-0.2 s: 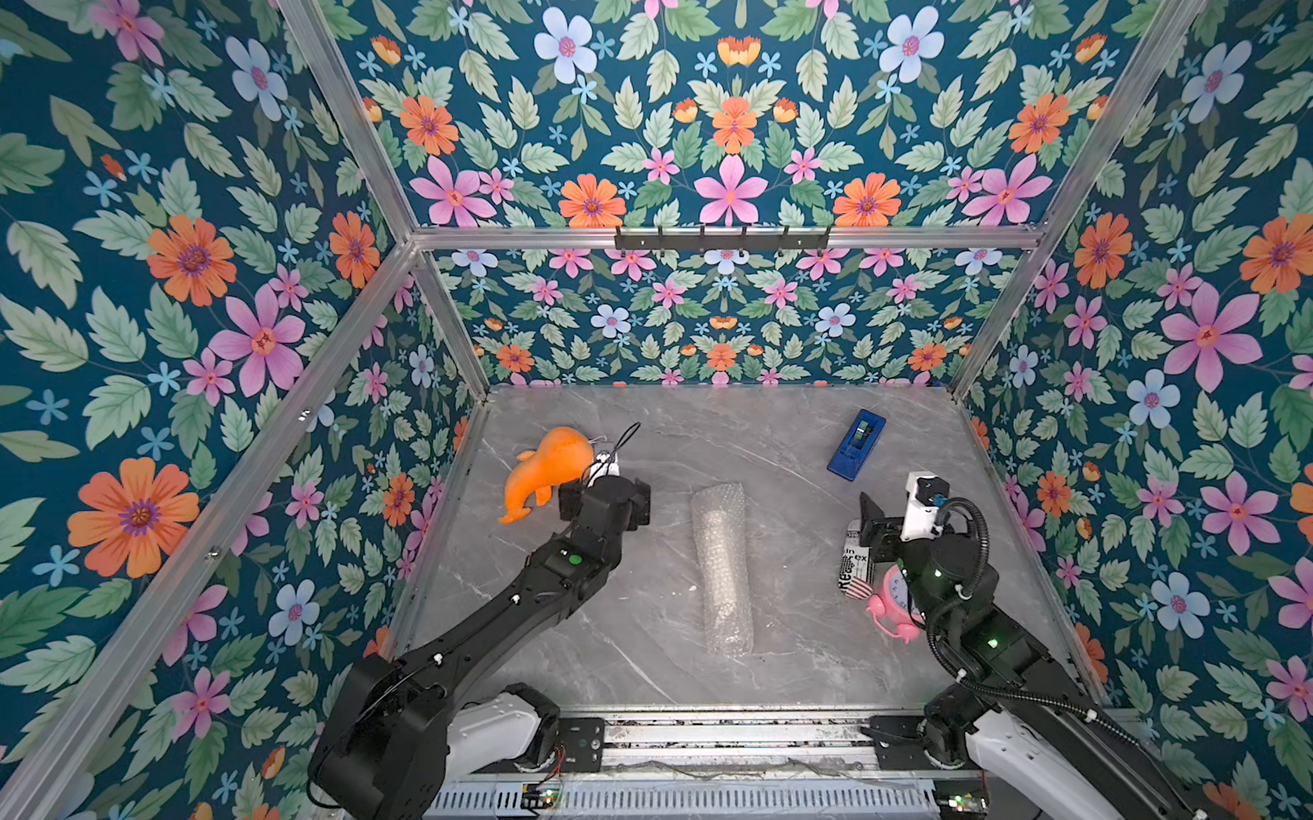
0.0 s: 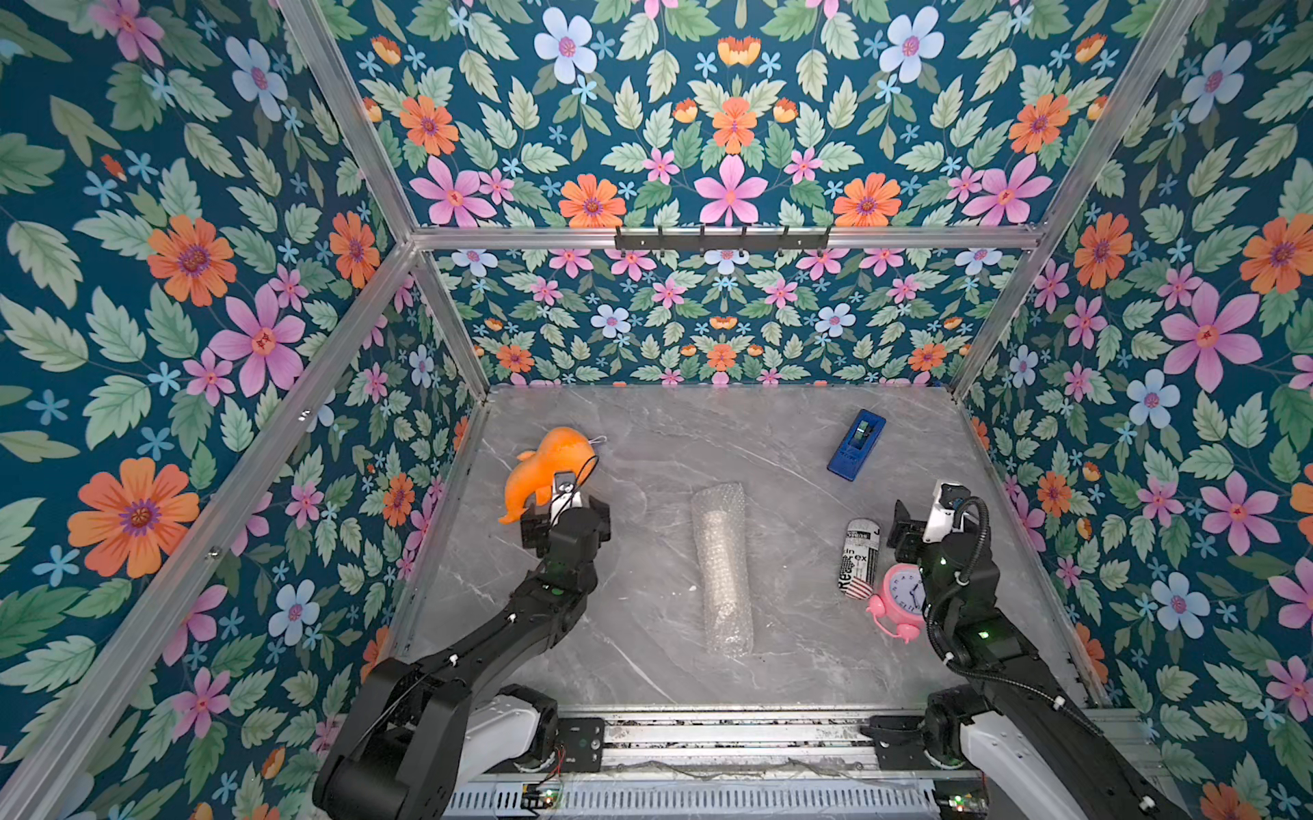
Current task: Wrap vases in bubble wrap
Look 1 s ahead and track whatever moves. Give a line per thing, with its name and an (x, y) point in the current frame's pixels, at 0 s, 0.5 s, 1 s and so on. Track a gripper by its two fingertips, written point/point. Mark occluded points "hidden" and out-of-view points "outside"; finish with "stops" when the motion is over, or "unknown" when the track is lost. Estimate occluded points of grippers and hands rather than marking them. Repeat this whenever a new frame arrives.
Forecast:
robot's left gripper: (535, 505)/(589, 498) (504, 518)/(557, 507) (508, 499)/(559, 488)

